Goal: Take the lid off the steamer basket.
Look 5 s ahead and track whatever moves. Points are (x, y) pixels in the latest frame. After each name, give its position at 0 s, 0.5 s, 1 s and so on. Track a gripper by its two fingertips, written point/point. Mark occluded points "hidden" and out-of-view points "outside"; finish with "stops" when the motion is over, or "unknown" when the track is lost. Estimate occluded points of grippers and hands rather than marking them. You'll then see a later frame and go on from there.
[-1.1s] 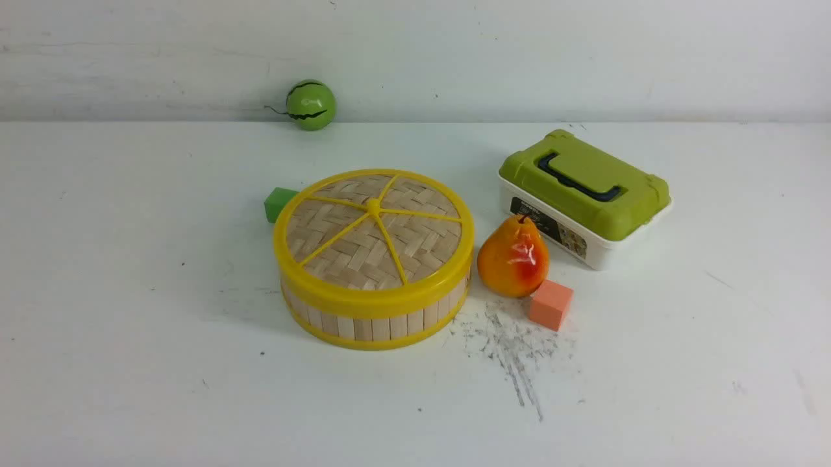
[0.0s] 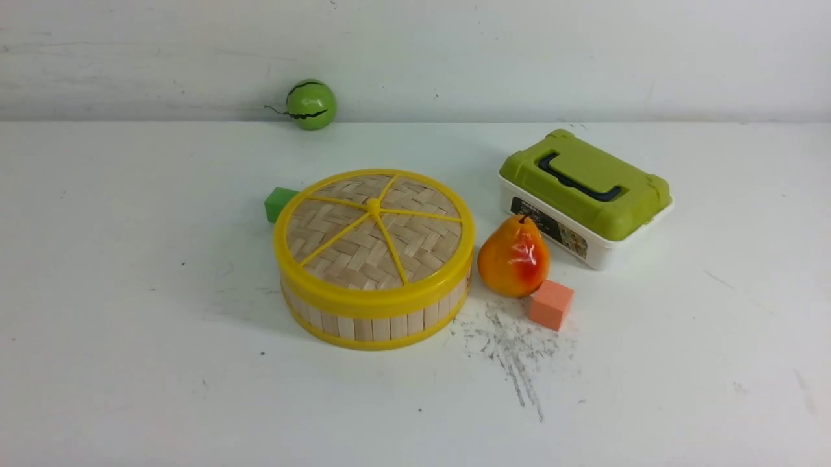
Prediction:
yellow-rimmed woven steamer lid: (374, 240) (374, 240) (374, 240) (374, 240) (374, 240) (374, 240) (374, 240) (374, 240) (374, 240) (374, 240) (315, 158)
robot's left gripper: outside outside outside outside (59, 288)/(59, 288) (315, 295)/(315, 295) (363, 186)/(377, 188) (362, 185)/(397, 192) (368, 198)/(393, 203) (373, 207)/(384, 209) (351, 112)/(364, 114)

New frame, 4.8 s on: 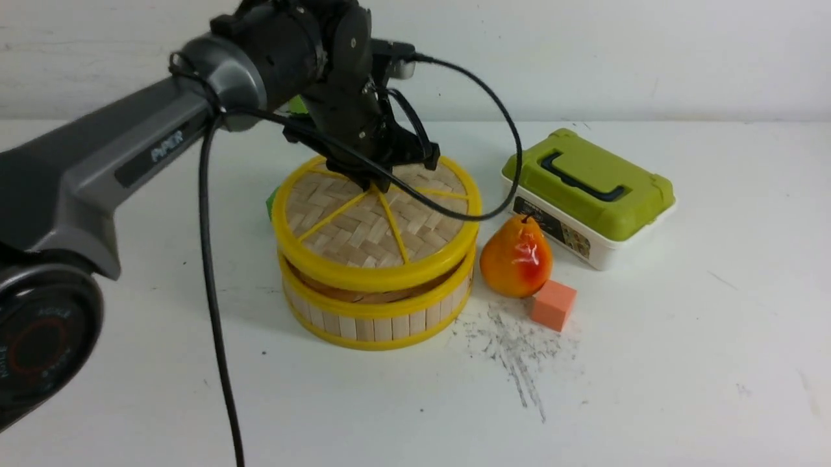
yellow-rimmed woven steamer lid: (377, 217) (193, 40) (96, 237) (128, 271) (153, 297) stops
robot's left gripper: (372, 179)/(383, 181) outside (80, 203)/(94, 201) (126, 246)/(155, 239) (15, 4)/(15, 4) outside (33, 402)/(33, 402) outside outside stops

